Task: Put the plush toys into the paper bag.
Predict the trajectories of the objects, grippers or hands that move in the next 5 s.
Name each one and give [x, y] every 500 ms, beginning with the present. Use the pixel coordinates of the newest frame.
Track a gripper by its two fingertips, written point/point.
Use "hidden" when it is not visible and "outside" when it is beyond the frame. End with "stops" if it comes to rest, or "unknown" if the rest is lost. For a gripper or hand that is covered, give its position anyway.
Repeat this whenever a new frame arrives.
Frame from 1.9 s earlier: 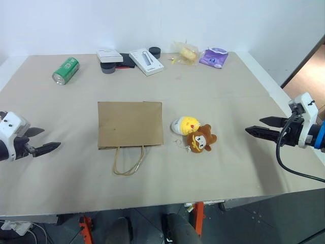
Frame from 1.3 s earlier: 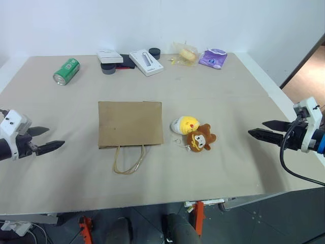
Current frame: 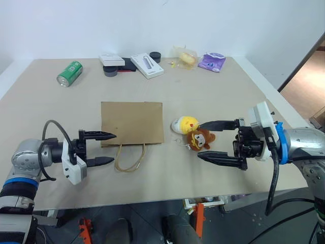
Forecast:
brown monkey plush toy: [201, 138] [201, 138] [201, 138] [201, 138] [201, 138] [201, 138] [201, 138] [201, 137] [201, 136] [204, 124] [178, 116]
yellow and white chick plush toy: [185, 126] [185, 126] [185, 126] [185, 126] [185, 126] [185, 126] [185, 126] [185, 125] [185, 124] [188, 126] [189, 131]
left gripper: [117, 136]/[115, 159] [121, 138]/[120, 160] [128, 151]/[127, 160] [142, 127]/[142, 130] [136, 106]/[138, 108] [131, 89]/[133, 91] [132, 88]/[134, 90] [135, 92]/[137, 94] [138, 97]/[140, 99] [140, 97]/[142, 99] [141, 95]/[143, 97]
right gripper: [199, 126]/[198, 155] [199, 125]/[197, 154] [198, 123]/[194, 151] [184, 133]/[181, 138] [157, 129]/[155, 133] [141, 128]/[139, 131] [142, 128]/[140, 131] [165, 129]/[160, 135] [194, 130]/[185, 140] [206, 120]/[200, 128] [185, 114]/[180, 120]

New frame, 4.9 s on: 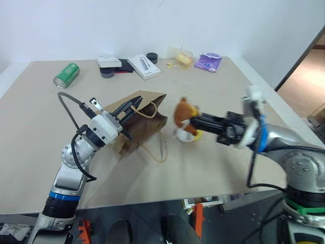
brown paper bag: [133, 121] [133, 119] [134, 119] [135, 119] [136, 119] [115, 112] [100, 109] [98, 111] [91, 114] [89, 118] [89, 120]
brown monkey plush toy: [186, 116] [146, 118] [137, 120] [136, 121] [137, 121] hidden hidden [118, 115] [111, 113] hidden hidden
yellow and white chick plush toy: [189, 131] [190, 130] [190, 130] [190, 131] [190, 131] [161, 123] [150, 112] [153, 113] [137, 120] [112, 126] [108, 123]
left gripper: [141, 96]/[143, 98] [141, 94]/[144, 96] [142, 93]/[144, 95] [143, 92]/[145, 94] [143, 91]/[145, 93] [143, 91]/[145, 93] [137, 87]/[139, 89] [126, 82]/[129, 84] [110, 84]/[113, 86] [102, 87]/[104, 88] [99, 87]/[102, 88]
right gripper: [194, 114]/[189, 120] [147, 114]/[143, 120] [161, 115]/[153, 122] [191, 116]/[178, 124] [198, 121]/[187, 127] [165, 117]/[159, 120] [153, 106]/[148, 109] [157, 108]/[152, 111] [140, 114]/[135, 117] [115, 120]/[110, 123] [107, 116]/[102, 121]

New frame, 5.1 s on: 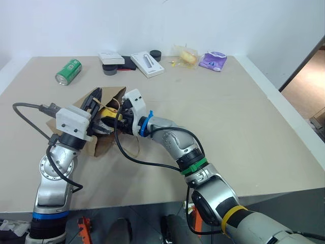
brown paper bag: [89, 120] [92, 121] [96, 122] [103, 121] [114, 122] [121, 124] [120, 124] [119, 124] [120, 124] stops
brown monkey plush toy: hidden [113, 117] hidden hidden [132, 112] [132, 113] [131, 113] hidden hidden hidden hidden
yellow and white chick plush toy: [108, 121] [113, 128] [112, 126] [114, 121] [118, 124] [119, 131] [118, 133] [117, 133] hidden hidden hidden
left gripper: [99, 87]/[102, 88] [98, 85]/[101, 87] [96, 81]/[99, 83] [97, 80]/[100, 81] [98, 80]/[101, 81] [92, 94]/[105, 95] [90, 115]/[106, 119] [87, 130]/[100, 139] [102, 136]/[118, 146] [114, 132]/[126, 139] [116, 129]/[121, 130]
right gripper: [106, 115]/[101, 119] [118, 113]/[107, 130] [140, 142]/[136, 163] [145, 123]/[143, 132] [146, 99]/[145, 102] [153, 92]/[145, 106] [147, 118]/[140, 131] [125, 134]/[123, 137] [117, 129]/[115, 132] [115, 129]/[113, 132] [118, 128]/[116, 131]

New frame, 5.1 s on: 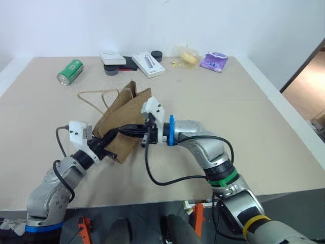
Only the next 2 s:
brown paper bag: [122, 123] [139, 147] [148, 161] [152, 166] [152, 166]
left gripper: [116, 128]/[119, 129] [127, 147]/[130, 149] [130, 152]/[136, 161] [125, 143]/[133, 162] [120, 135]/[125, 155]
right gripper: [119, 128]/[117, 131] [192, 110]/[196, 125] [219, 106]/[226, 127] [216, 110]/[222, 131] [216, 110]/[222, 132]

